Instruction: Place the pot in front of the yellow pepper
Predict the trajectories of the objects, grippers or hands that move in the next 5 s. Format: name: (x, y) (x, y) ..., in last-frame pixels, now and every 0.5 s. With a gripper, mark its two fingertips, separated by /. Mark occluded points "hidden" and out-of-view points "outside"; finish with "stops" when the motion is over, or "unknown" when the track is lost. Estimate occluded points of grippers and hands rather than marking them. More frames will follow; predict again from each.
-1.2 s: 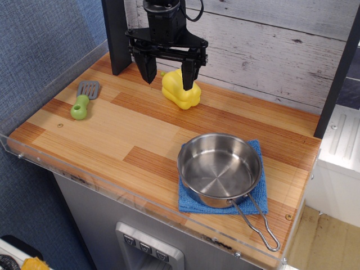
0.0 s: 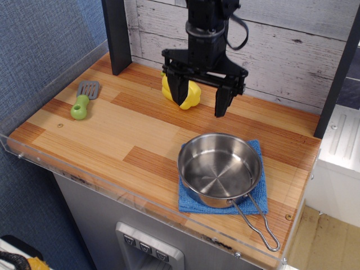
steel pot with wire handle: (221, 173) (221, 173) (221, 173) (224, 172) (229, 169) (232, 164) (227, 144) (201, 126) (163, 113) (132, 114) (113, 122)
black robot gripper: (179, 105)/(219, 117) (173, 121)/(213, 135) (167, 143)/(207, 160) (170, 154)/(202, 168) (178, 157)/(198, 165) (184, 156)/(195, 159) (179, 136)/(189, 139) (154, 121)/(163, 123) (119, 112)/(128, 114) (90, 115)/(99, 116) (73, 125)/(82, 126)

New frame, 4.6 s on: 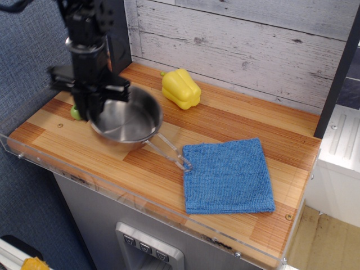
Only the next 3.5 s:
steel pot with wire handle: (127, 119) (110, 122) (103, 120) (107, 117) (117, 117) (125, 122) stops
green-handled grey spatula: (84, 100) hidden (87, 96) (87, 93) (88, 90) hidden (88, 90) (88, 90)
black robot gripper: (85, 120)/(94, 121) (69, 126)/(78, 127) (66, 127)/(75, 128) (71, 123)/(80, 126) (75, 126)/(93, 127) (78, 129)/(112, 132) (78, 113)/(117, 117) (105, 94)/(144, 101)

